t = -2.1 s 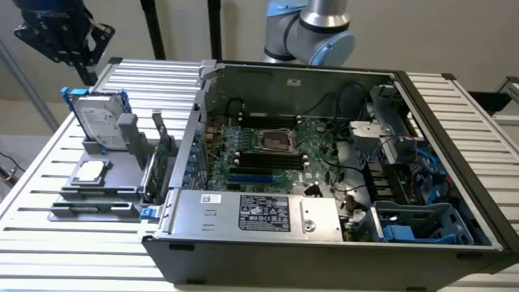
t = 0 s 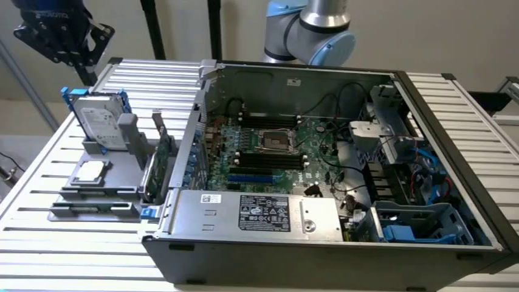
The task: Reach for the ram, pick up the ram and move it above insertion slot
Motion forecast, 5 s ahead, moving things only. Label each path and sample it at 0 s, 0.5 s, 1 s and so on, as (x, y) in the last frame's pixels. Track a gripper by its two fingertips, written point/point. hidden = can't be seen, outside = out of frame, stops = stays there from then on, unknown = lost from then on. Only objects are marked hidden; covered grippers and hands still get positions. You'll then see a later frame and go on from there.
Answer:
gripper: (93, 83)/(93, 82) (89, 88)/(89, 88) (83, 96)/(82, 96) (76, 106)/(76, 106) (72, 113)/(72, 113) (69, 118)/(68, 118) stops

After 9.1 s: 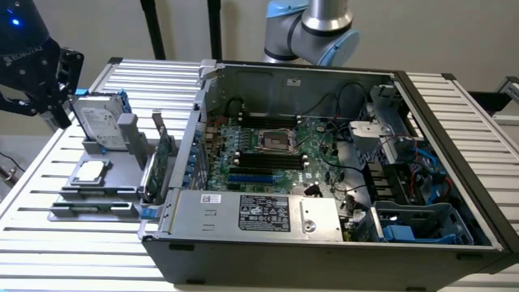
gripper: (64, 123)/(64, 124) (64, 124)/(63, 124) (64, 125)/(63, 125) (64, 125)/(63, 125) (64, 125)/(64, 126) (64, 125)/(63, 126) (68, 121)/(60, 131) (72, 125)/(60, 137) (74, 130)/(63, 143) (76, 135)/(65, 148) (77, 141)/(67, 154)

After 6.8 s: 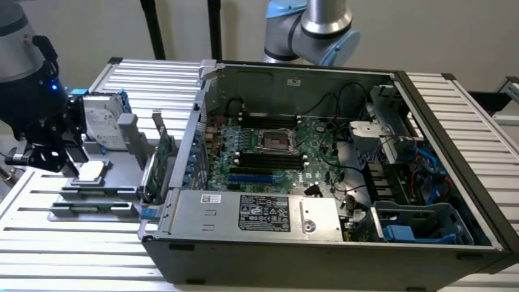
gripper: (81, 161)/(73, 175) (82, 166)/(74, 180) (83, 171)/(76, 185) (85, 176)/(77, 189) (86, 180)/(79, 194) (88, 184)/(81, 198) (90, 188)/(83, 201) (92, 191)/(85, 205) (94, 194)/(87, 207) (95, 197)/(89, 210) (97, 200)/(91, 213)

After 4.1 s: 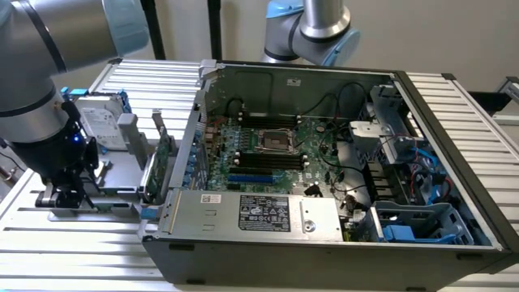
gripper: (94, 195)/(88, 208) (96, 197)/(89, 211) (97, 200)/(91, 214) (98, 202)/(92, 215) (99, 201)/(93, 214) (99, 200)/(94, 213) (100, 201)/(95, 214) (99, 204)/(96, 213) stops

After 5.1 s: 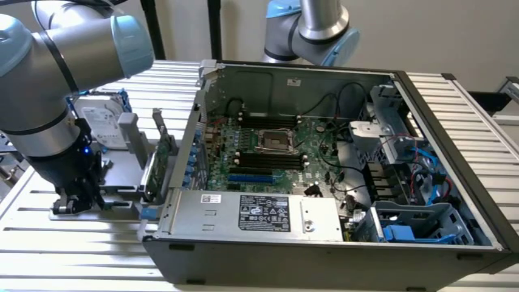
green RAM stick: (93, 206) (93, 206) (93, 206) (93, 206) (93, 206) (92, 205) (90, 202) (86, 196) (83, 190) (79, 183) (76, 175)
gripper: (98, 207)/(97, 209) (98, 207)/(97, 209) (98, 207)/(97, 209) (98, 207)/(97, 209) (98, 207)/(97, 209) (97, 206)/(97, 208) (95, 203)/(95, 205) (92, 198)/(91, 200) (87, 191)/(86, 193) (81, 183)/(81, 185) (79, 175)/(78, 177)

